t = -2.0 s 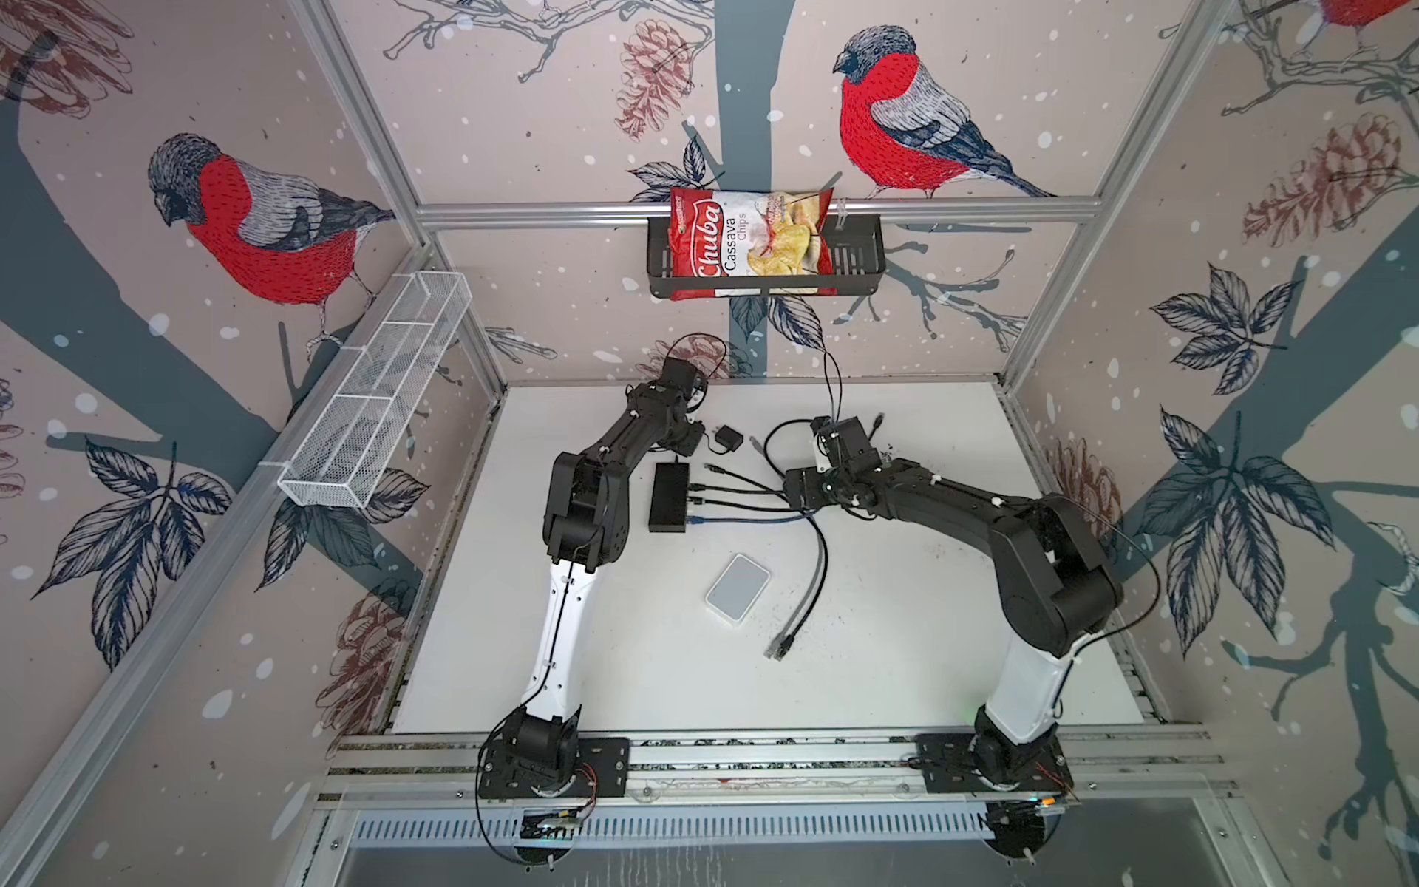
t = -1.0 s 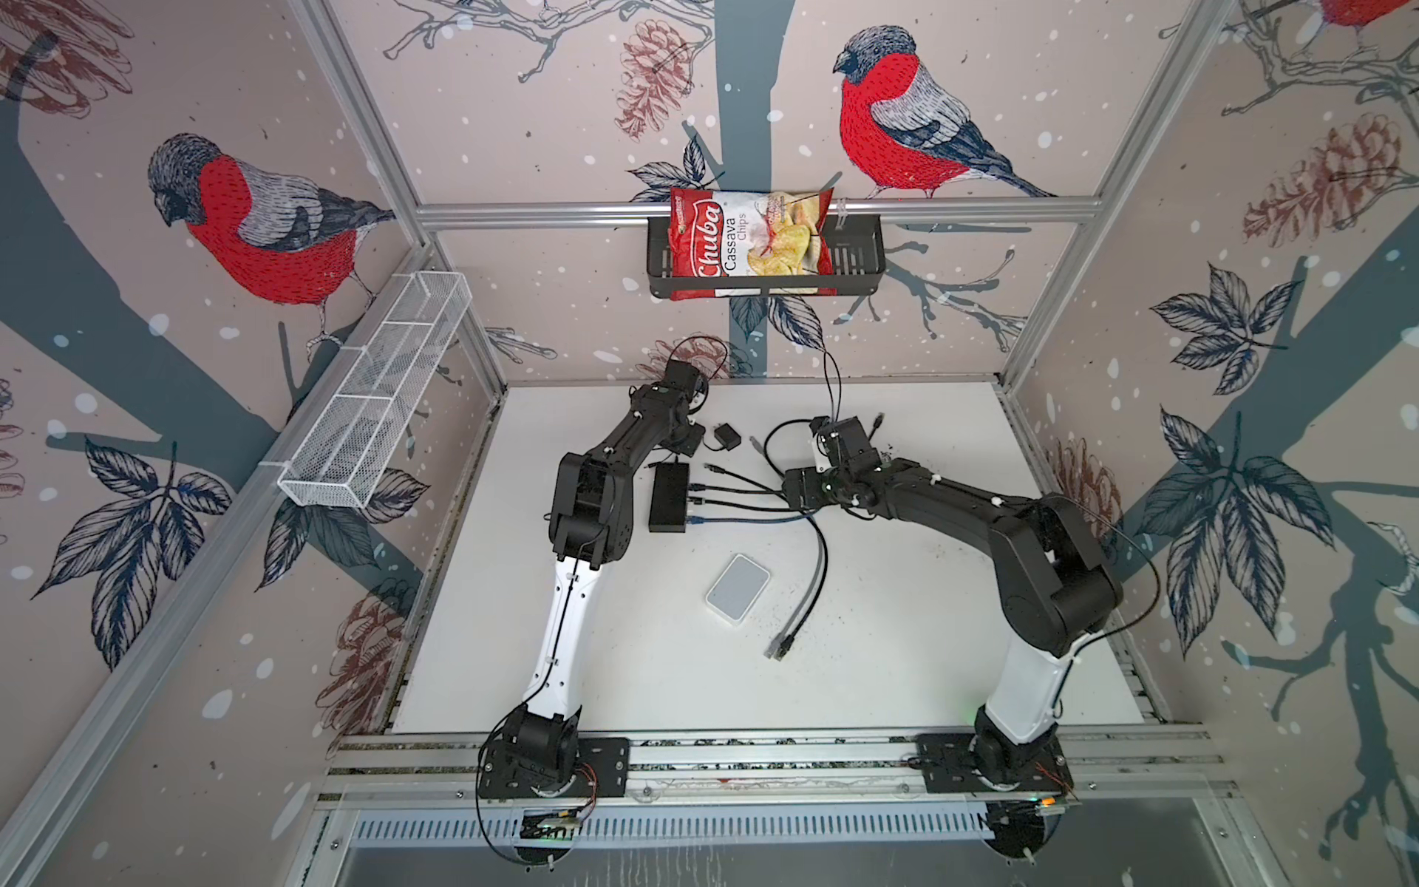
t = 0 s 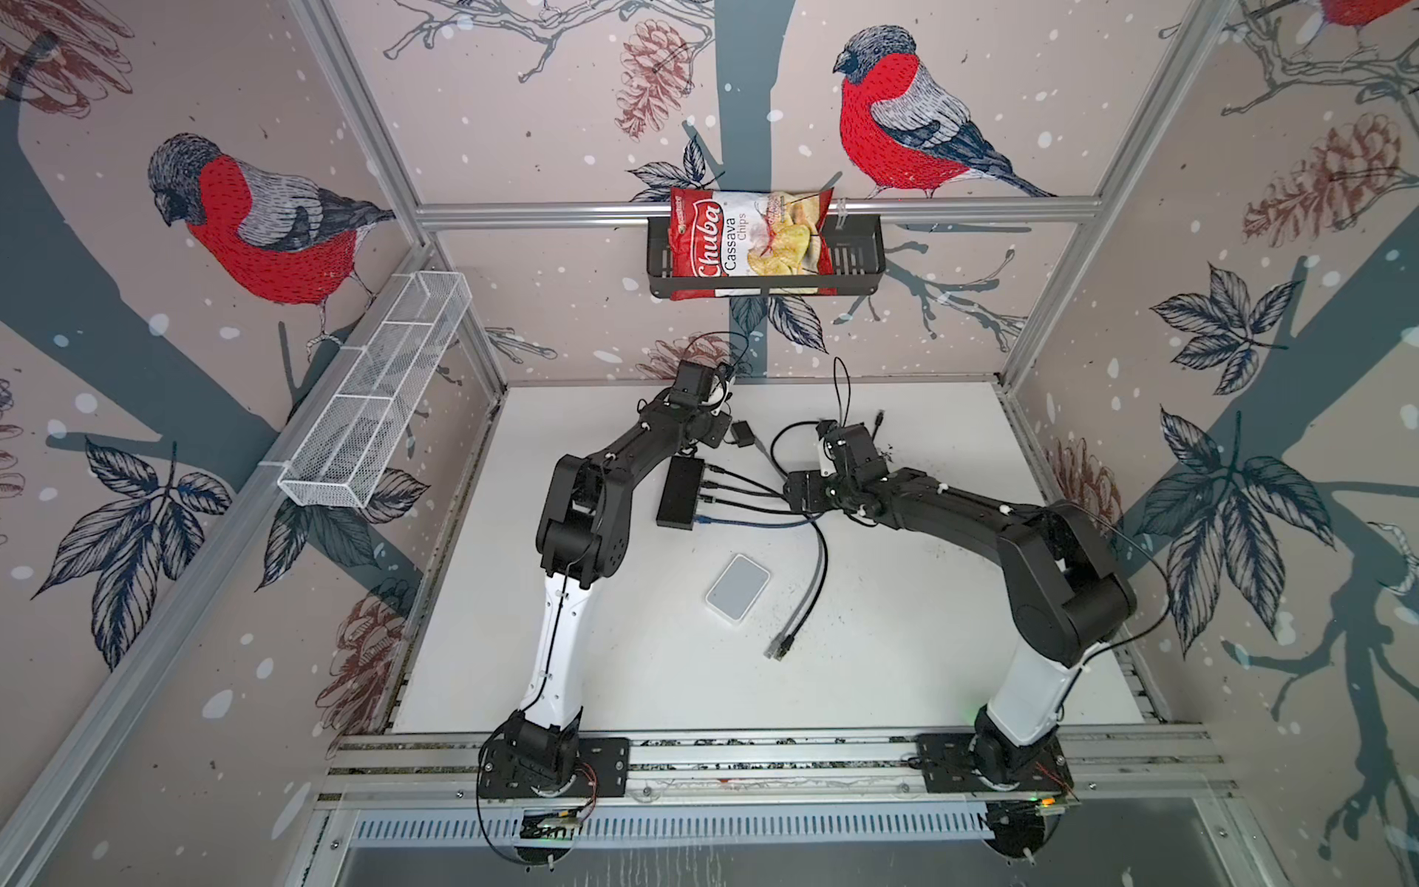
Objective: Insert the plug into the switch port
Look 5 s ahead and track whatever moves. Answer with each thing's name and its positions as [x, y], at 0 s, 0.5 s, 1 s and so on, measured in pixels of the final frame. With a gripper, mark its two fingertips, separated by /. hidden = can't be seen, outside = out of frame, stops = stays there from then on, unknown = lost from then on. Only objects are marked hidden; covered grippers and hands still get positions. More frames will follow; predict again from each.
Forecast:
robot's left gripper: [714, 420]/[715, 421] [721, 423]/[722, 423] [717, 417]/[718, 417] [727, 402]/[728, 403] [729, 411]/[730, 411] [755, 448]/[756, 448] [786, 463]/[787, 463] [795, 465]/[796, 465] [789, 468]/[792, 468] [751, 465]/[794, 479] [720, 501]/[759, 529]
robot's right gripper: [785, 489]/[829, 486] [787, 489]/[832, 487] [791, 491]/[837, 489] [789, 491]/[835, 488] [784, 491]/[828, 487] [774, 488]/[809, 484] [769, 487]/[794, 487] [773, 489]/[783, 490] [778, 490]/[780, 490] [789, 492]/[791, 493] [790, 491]/[793, 491]

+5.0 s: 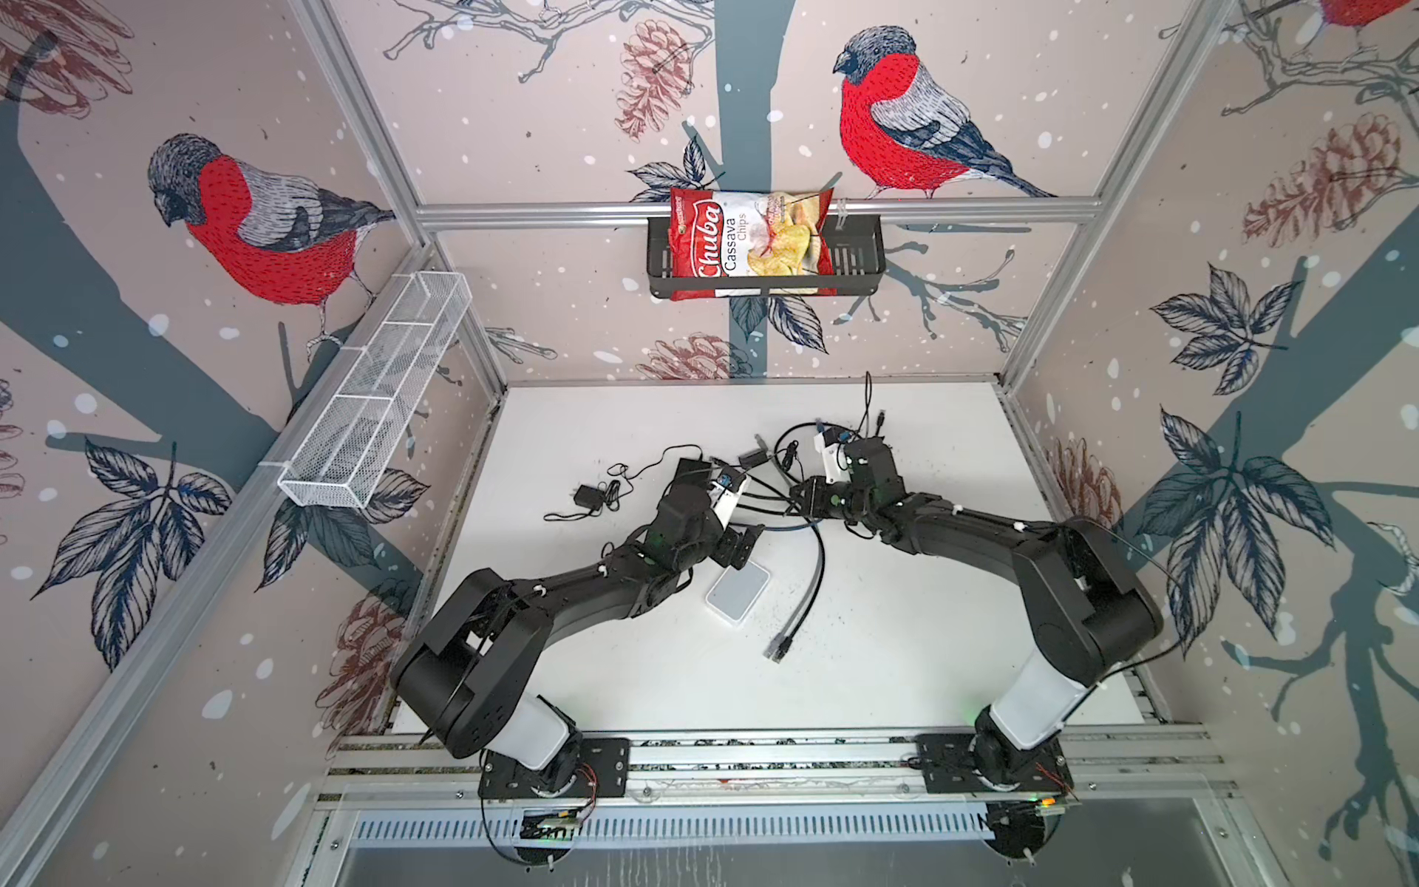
robot's left gripper: [721, 499]/[761, 526] [739, 513]/[767, 540] [751, 514]/[774, 539] [763, 519]/[771, 528] [775, 527]/[776, 528] [776, 525]/[777, 526] [776, 524]/[777, 525] [754, 508]/[782, 531] [699, 501]/[748, 525] [694, 556]/[741, 576] [707, 574]/[752, 594]

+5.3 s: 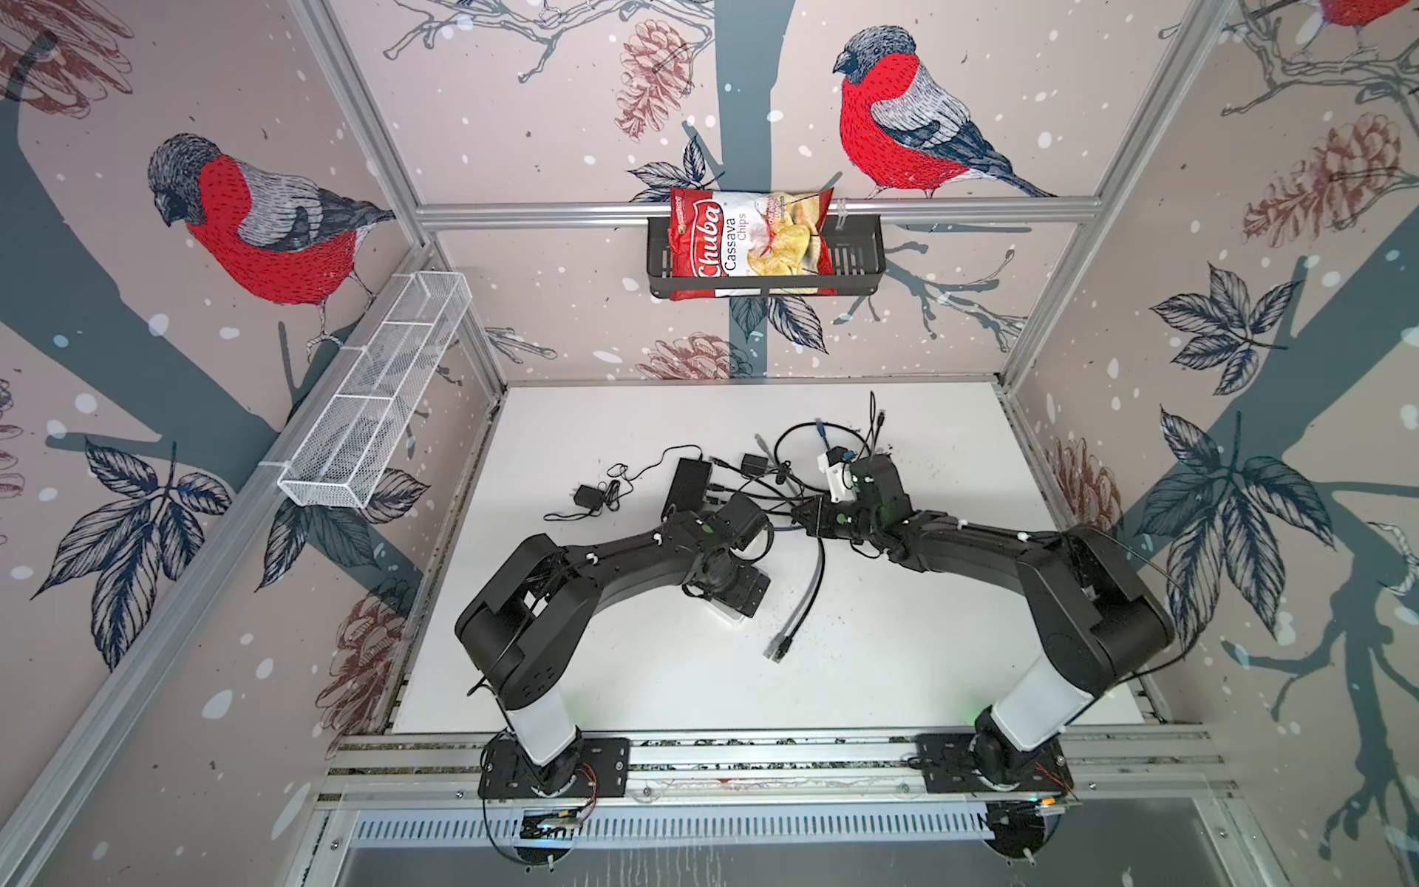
small white network switch: [738, 585] [738, 585] hidden hidden [741, 548] [737, 550] [732, 551] [727, 551] [722, 549] stops
small black power adapter: [754, 463] [754, 463] [754, 463] [758, 469] [763, 475] [768, 480] [772, 484] [772, 486] [768, 487] [761, 488] [754, 486]
robot's left gripper: [713, 579]/[756, 601] [718, 587]/[747, 606] [710, 574]/[744, 595] [716, 550]/[749, 572] [723, 539]/[754, 564] [717, 542]/[748, 569] [715, 541]/[746, 568] [710, 541]/[742, 567] [706, 537]/[739, 562] stops
robot's right gripper: [793, 512]/[796, 513] [792, 513]/[795, 514] [791, 513]/[794, 513] [776, 505]/[778, 505] [765, 508]/[767, 507] [760, 512]/[762, 511] [748, 518]/[750, 517] [739, 518]/[741, 516] [740, 518]/[741, 516] [726, 516]/[728, 514] [724, 520]/[726, 517]

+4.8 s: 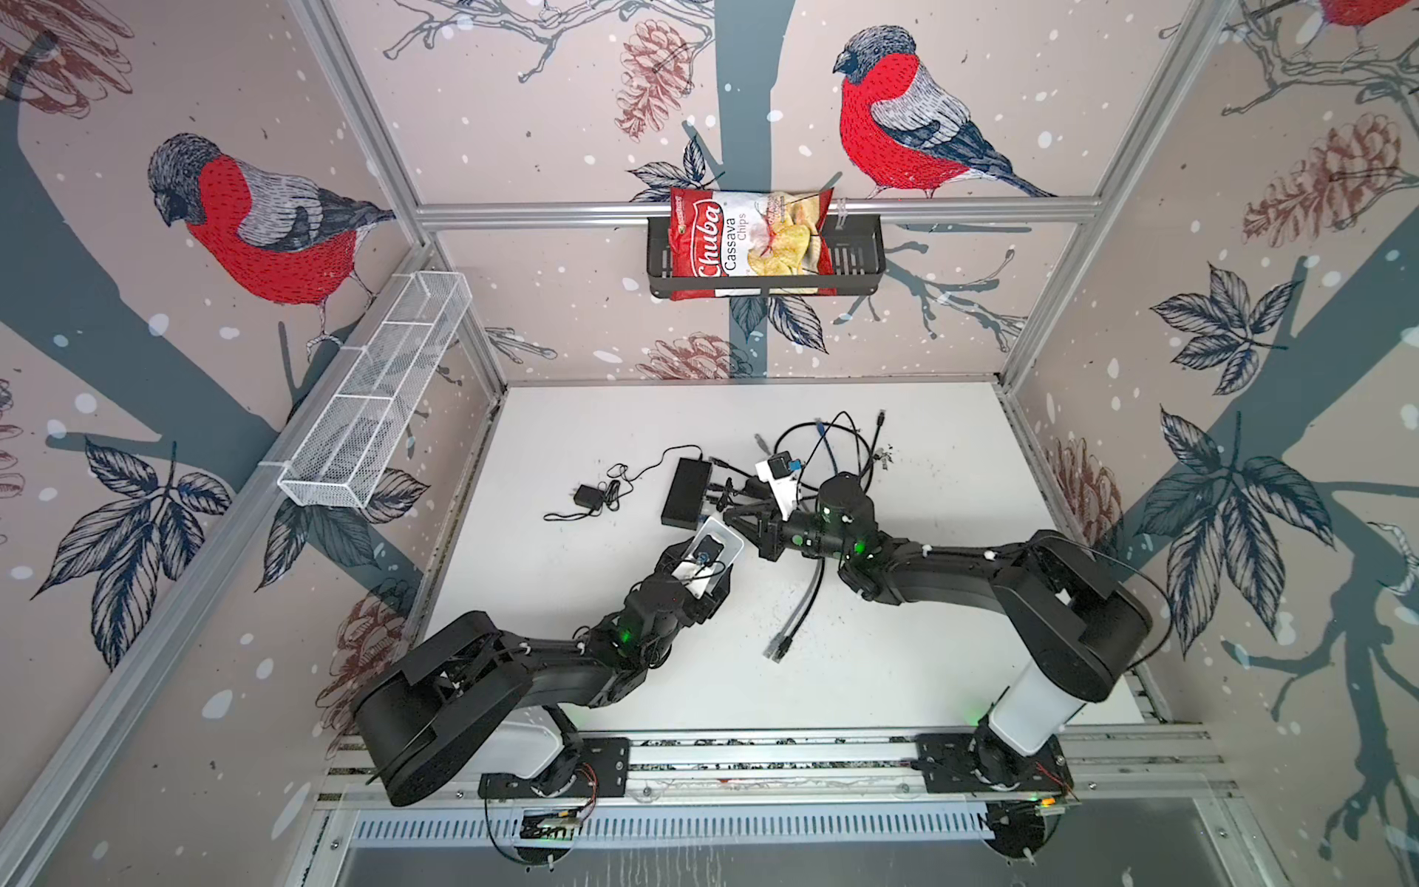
robot's left gripper: [697, 538]/[730, 562] [698, 548]/[732, 570] [694, 562]/[730, 576] [685, 580]/[722, 590] [675, 580]/[727, 592] [682, 560]/[735, 578] [682, 551]/[736, 569] [664, 544]/[720, 557] [665, 545]/[720, 558] [718, 553]/[764, 587] [768, 604]/[794, 647]
robot's right gripper: [724, 520]/[726, 518] [726, 524]/[733, 519] [761, 494]/[793, 482] [788, 465]/[832, 456] [824, 455]/[871, 453] [861, 431]/[914, 434] [828, 520]/[853, 520] [814, 552]/[825, 552] [818, 546]/[821, 546] [822, 523]/[824, 523] [822, 523]/[824, 523]

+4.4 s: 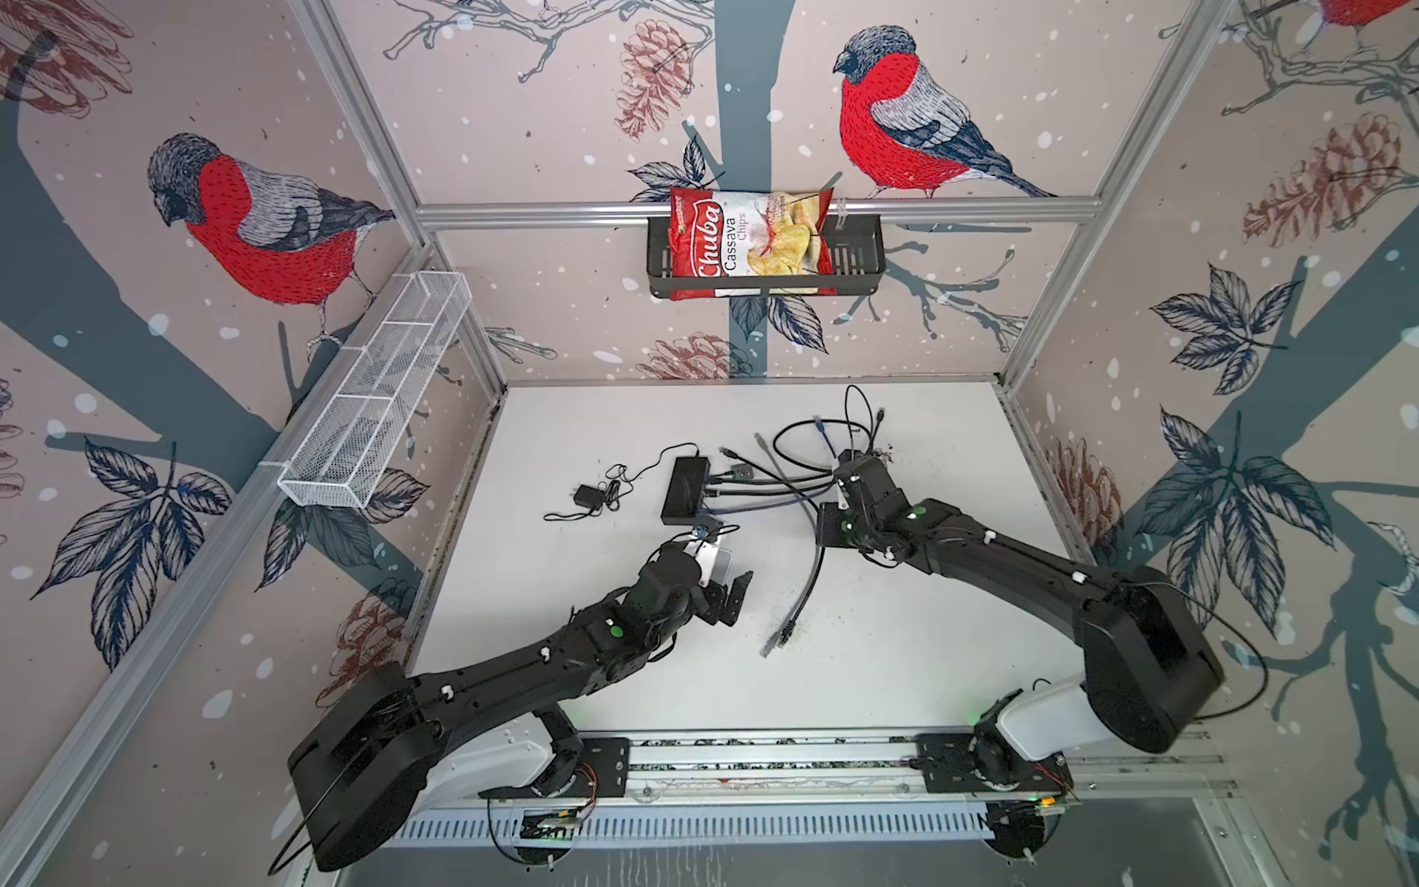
robot's left gripper: [700, 547]/[749, 574] [762, 594]/[792, 638] [771, 630]/[788, 659] [778, 630]/[786, 643] [772, 626]/[776, 632] [740, 604]/[745, 610] [734, 568]/[742, 578] [725, 581]/[732, 592] [729, 578]/[735, 590] [664, 535]/[704, 562] [629, 519]/[686, 533]
robot's right gripper: [821, 522]/[824, 523] [822, 523]/[824, 524] [821, 521]/[824, 521] [822, 521]/[824, 521] [835, 533]/[838, 533] [830, 530]/[847, 530] [810, 500]/[832, 486] [785, 558]/[791, 527] [757, 581]/[752, 557] [755, 603]/[750, 581] [739, 623]/[734, 606]

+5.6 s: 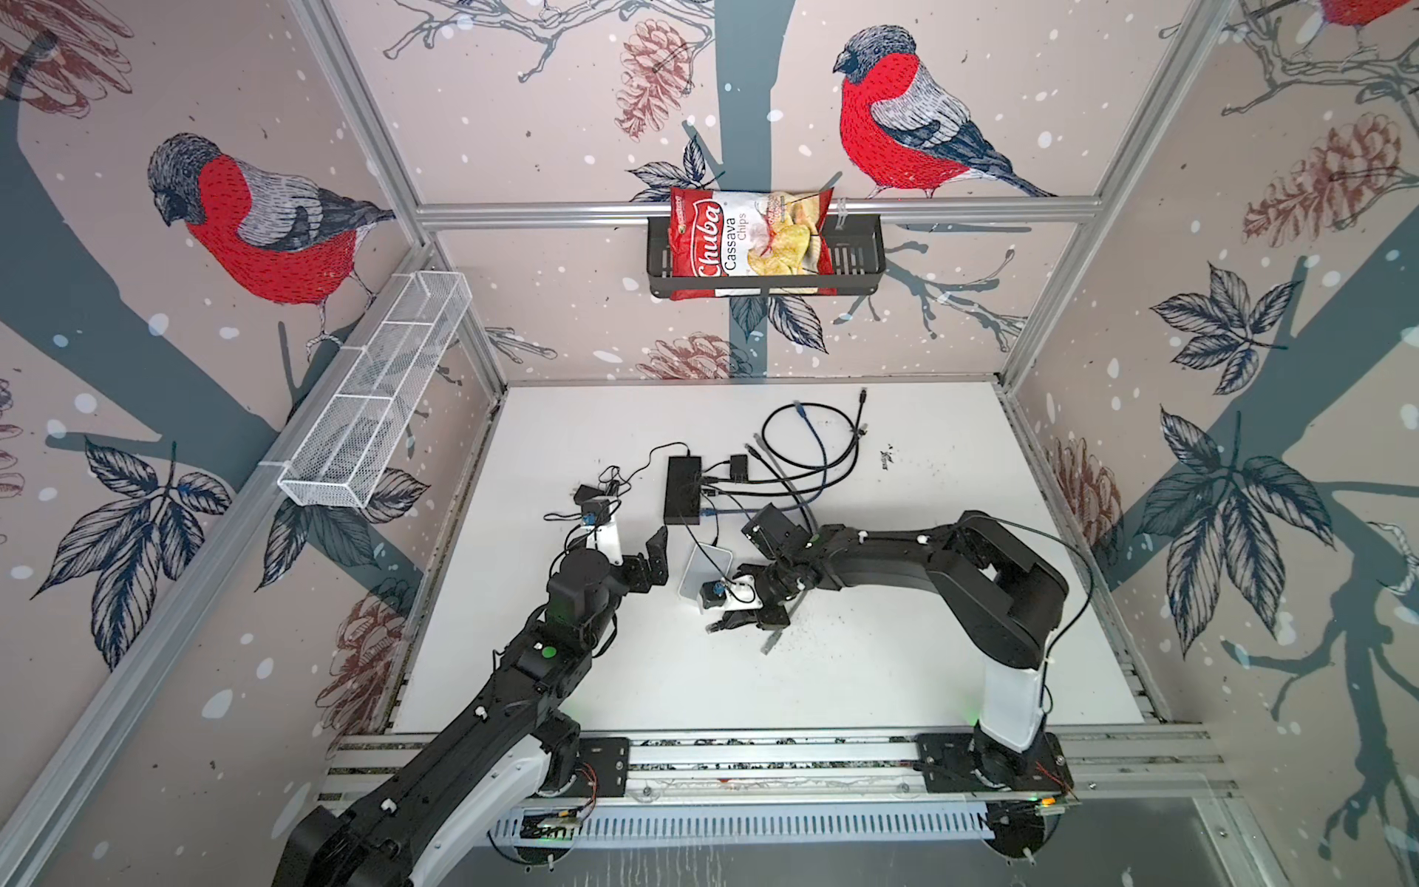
grey ethernet cable: [800, 543] [805, 541] [817, 536] stops
robot's left gripper: [609, 527]/[663, 528] [621, 526]/[672, 525] [653, 539]/[696, 540] [682, 556]/[719, 558] [692, 562]/[720, 564] [695, 561]/[721, 563] [694, 557]/[719, 559] [691, 553]/[715, 555] [683, 555]/[715, 557] [655, 550]/[702, 550] [646, 539]/[696, 541]
robot's right gripper: [729, 628]/[727, 621] [742, 619]/[741, 614] [759, 574]/[761, 569] [757, 574]/[759, 569] [751, 581]/[753, 576] [746, 583]/[748, 579] [739, 580]/[741, 576] [731, 575]/[733, 570] [730, 570]/[731, 565] [731, 568]/[733, 563] [734, 545]/[748, 525]

